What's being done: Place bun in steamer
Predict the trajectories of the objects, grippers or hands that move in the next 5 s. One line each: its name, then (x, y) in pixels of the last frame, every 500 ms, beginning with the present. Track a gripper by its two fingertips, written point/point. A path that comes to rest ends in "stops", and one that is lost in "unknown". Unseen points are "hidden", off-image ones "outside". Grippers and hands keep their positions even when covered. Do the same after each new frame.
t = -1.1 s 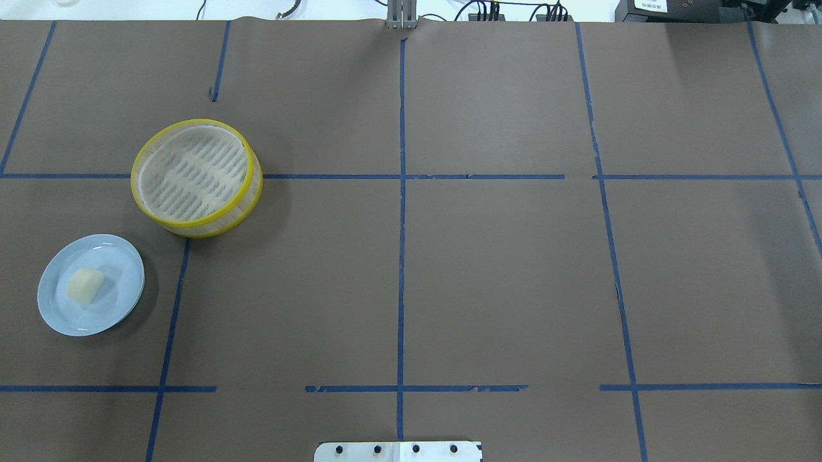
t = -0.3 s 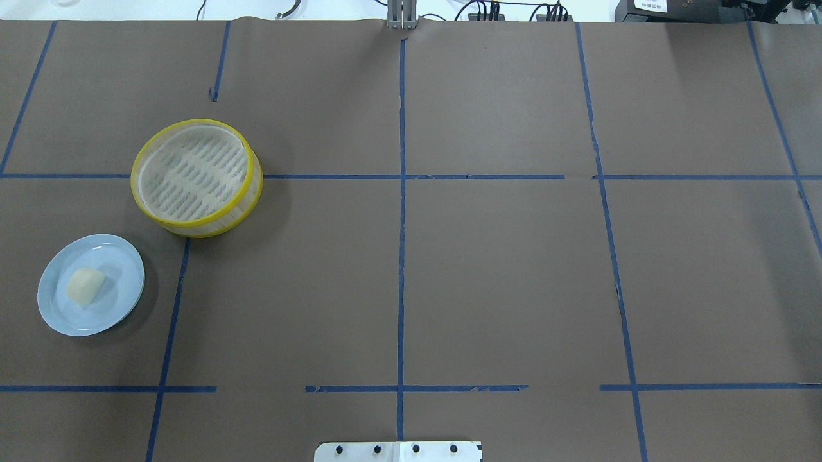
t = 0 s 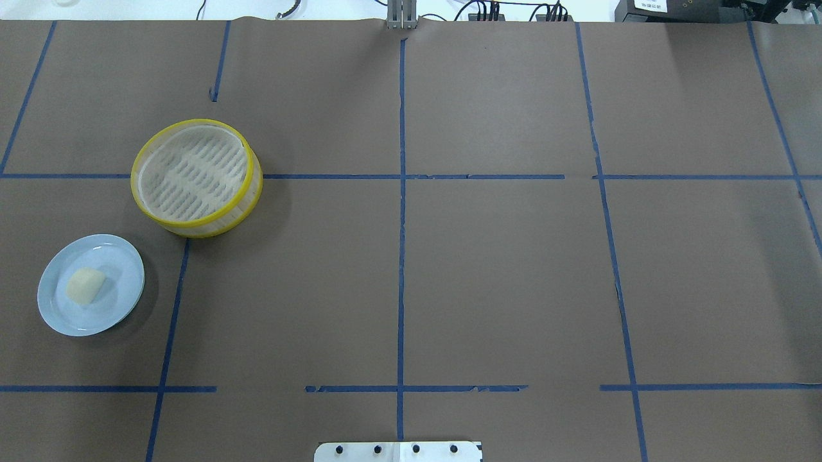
white bun: (85, 286) (85, 286) (85, 286) (85, 286) (86, 287) (87, 287) (90, 279) (102, 245) (133, 183) (170, 172) (188, 181)
robot's left gripper: outside outside/(2, 207) (35, 248)/(81, 254) (63, 273)/(108, 283) (66, 281)/(109, 291) (75, 285)/(105, 292) (87, 284)/(103, 288) (94, 244)/(107, 246) (135, 181)/(148, 181) (174, 178)/(187, 178) (186, 189)/(199, 188)

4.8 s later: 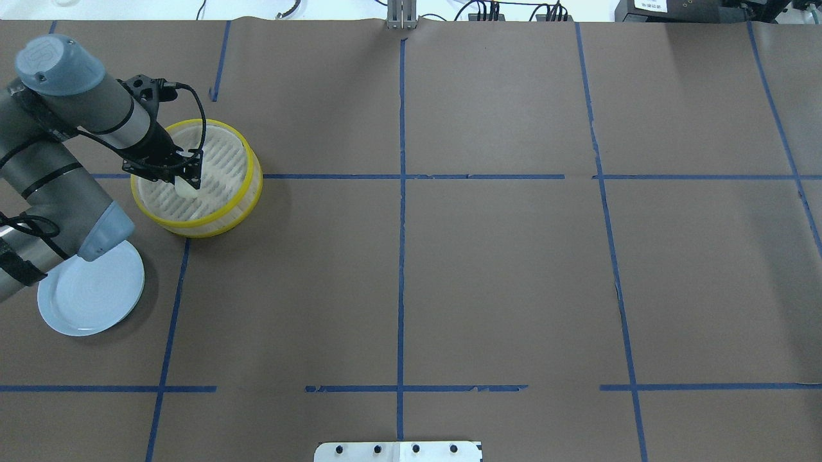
robot's left gripper: (183, 186)/(197, 185) (186, 191)/(202, 190) (184, 191)/(203, 191) (179, 189)/(206, 188) (110, 133)/(157, 131) outside/(3, 132) outside outside outside outside outside

